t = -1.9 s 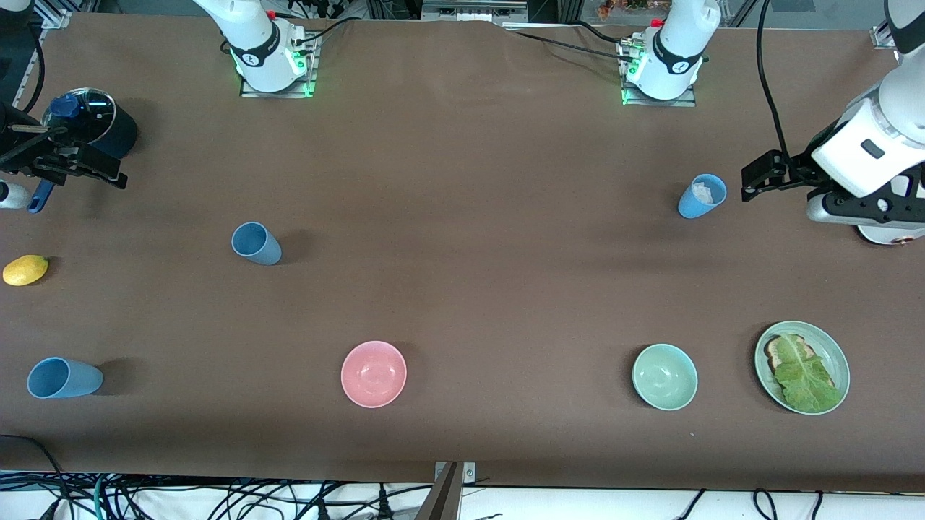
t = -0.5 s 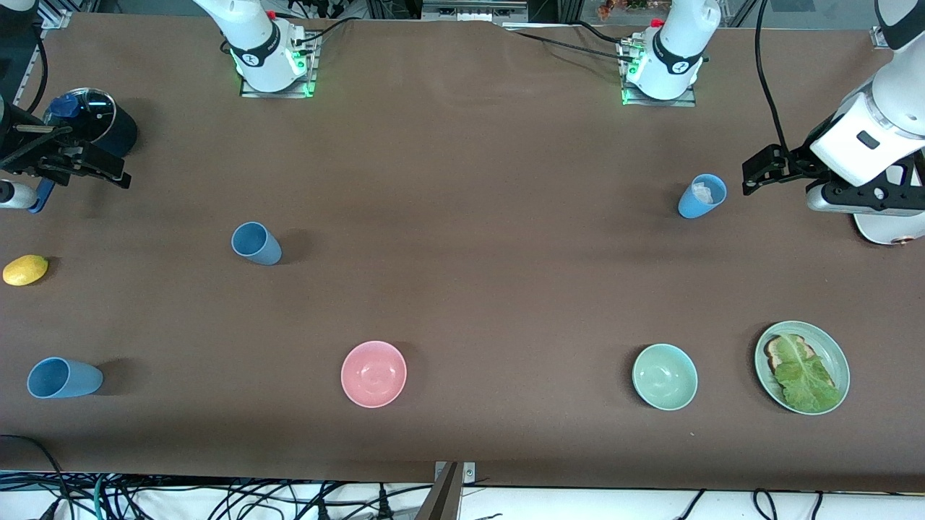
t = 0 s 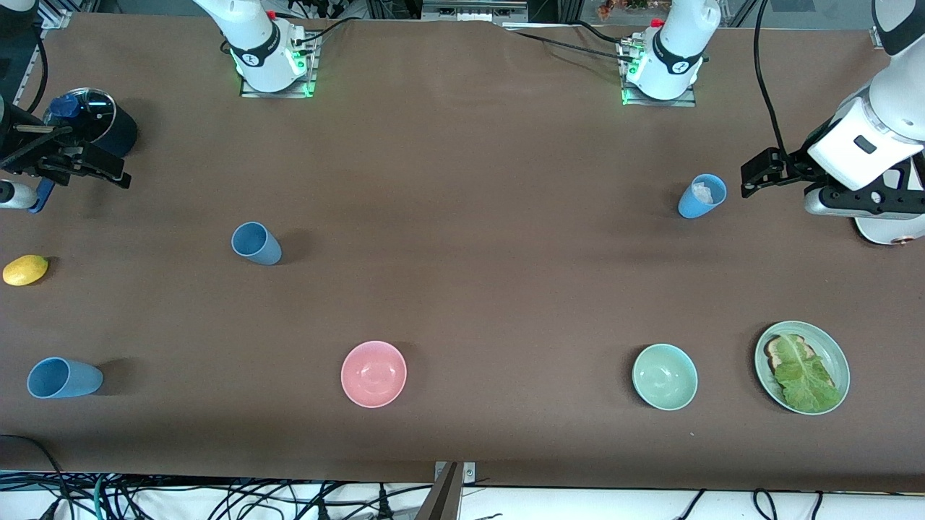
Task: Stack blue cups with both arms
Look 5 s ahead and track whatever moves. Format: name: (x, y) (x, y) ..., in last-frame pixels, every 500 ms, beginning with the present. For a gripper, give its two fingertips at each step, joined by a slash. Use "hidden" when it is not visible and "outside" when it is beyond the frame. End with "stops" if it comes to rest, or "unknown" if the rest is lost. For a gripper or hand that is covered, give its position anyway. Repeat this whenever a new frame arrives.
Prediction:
robot's left gripper: (745, 191)/(803, 196) (748, 192)/(806, 196) (771, 195)/(830, 201) (780, 185)/(841, 191) (787, 171)/(847, 179) (792, 159)/(851, 170) (796, 160)/(855, 171) (800, 159)/(860, 170) (784, 152)/(840, 162) (773, 156)/(824, 164) (763, 161)/(810, 163)

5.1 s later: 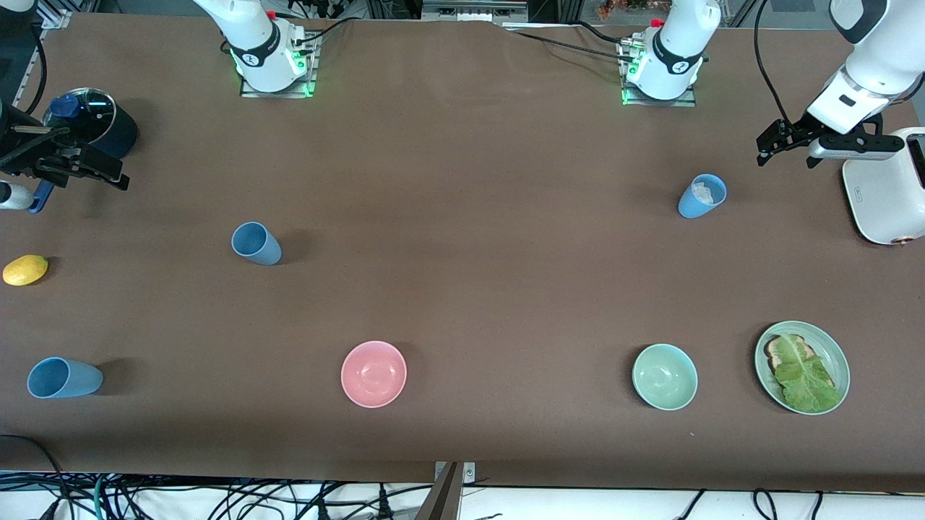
blue cup with white contents: (702, 196) (702, 196) (702, 196) (702, 196) (702, 196) (702, 196) (702, 196) (702, 197) (705, 203) (714, 212) (728, 217)
robot's left gripper: (761, 163)/(807, 164) (755, 168)/(798, 168) (740, 177)/(780, 177) (725, 183)/(764, 183) (715, 188)/(753, 186) (710, 196)/(747, 195) (702, 201)/(737, 200) (709, 203)/(724, 203) (716, 205)/(718, 205) (726, 214)/(729, 214) (743, 218)/(746, 218)

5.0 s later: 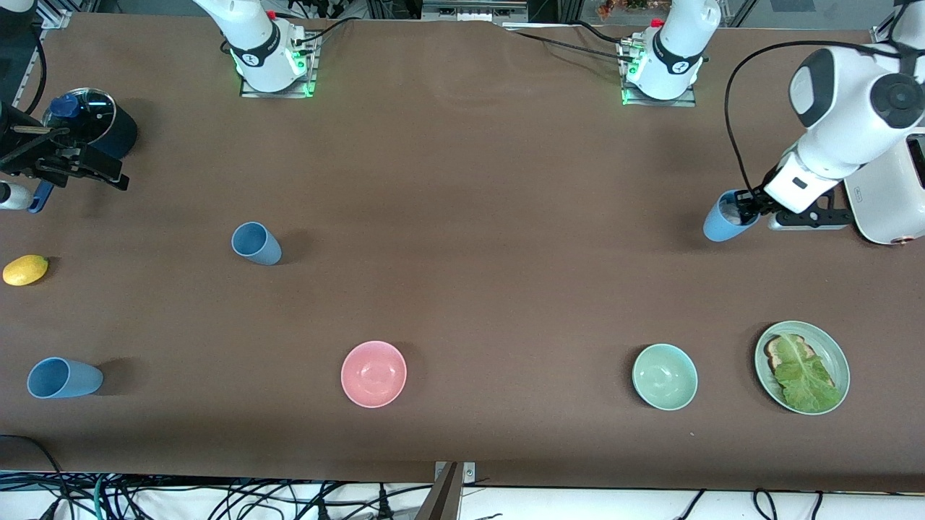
blue cup with white contents: (728, 217) (734, 220) (683, 222) (599, 202) (514, 196) (482, 208) (473, 212) (465, 219) (463, 228) stops
empty blue cup: (256, 243) (256, 243) (256, 243) (256, 243) (256, 243) (256, 243) (259, 241) (260, 245) (280, 241) (326, 229) (377, 217)
robot's left gripper: (744, 218)/(747, 218) (754, 224)/(757, 224) (698, 223)/(701, 223) (614, 201)/(616, 200) (529, 193)/(532, 192) (497, 205)/(499, 205) (489, 207)/(491, 207) (477, 215)/(479, 214) (476, 225)/(478, 225) (467, 231)/(484, 227) (469, 226)/(500, 217)
robot's right gripper: (68, 182)/(124, 185) (93, 207)/(145, 208) (150, 258)/(194, 258) (192, 250)/(232, 248) (202, 240)/(240, 239) (219, 239)/(245, 237) (236, 240)/(237, 240) (237, 242)/(239, 242) (248, 241)/(250, 241) (304, 224)/(306, 224) (353, 209)/(356, 210)

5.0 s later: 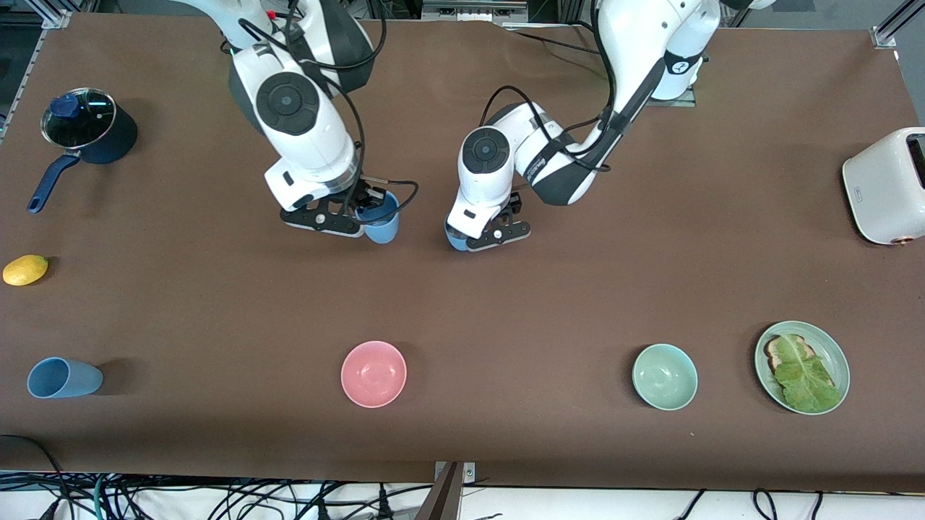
empty blue cup: (379, 217) (406, 217) (432, 218) (445, 217) (457, 216) (464, 215) stops
robot's left gripper: (469, 225)/(500, 217) (480, 205)/(514, 194) (534, 207)/(575, 195) (629, 207)/(679, 201) (717, 185)/(774, 186) (763, 167)/(822, 171) (785, 161)/(845, 166) stops
robot's right gripper: (355, 209)/(357, 209) (384, 208)/(386, 208) (409, 208)/(411, 209) (432, 204)/(434, 204) (442, 206)/(444, 207) (444, 207)/(446, 208) (444, 207)/(446, 208) (441, 210)/(445, 211) (427, 207)/(459, 215) (390, 216)/(435, 224) (323, 233)/(371, 236)

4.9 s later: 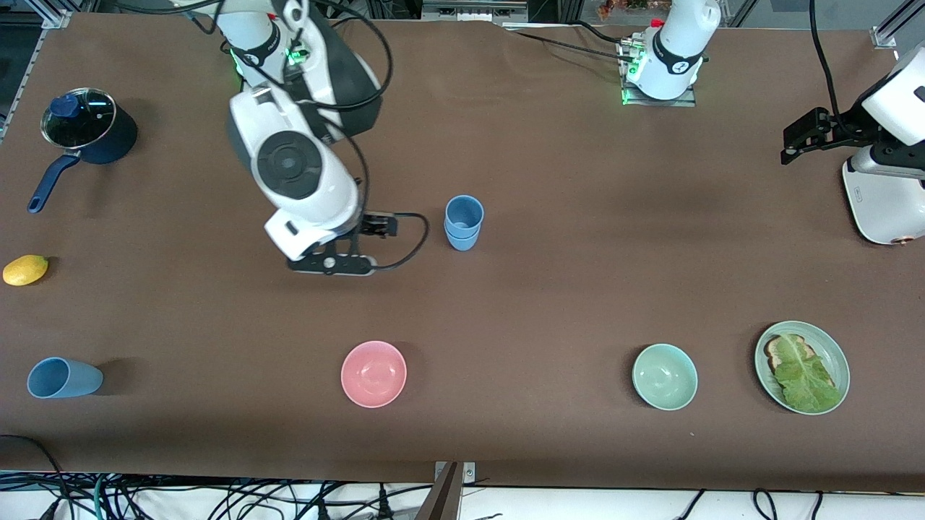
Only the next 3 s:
robot's right gripper: (333, 230)/(380, 234) (244, 248)/(294, 251) (128, 221)/(183, 223) (85, 149)/(143, 150) (81, 155)/(137, 156) (81, 164)/(137, 165) (77, 169)/(133, 170)

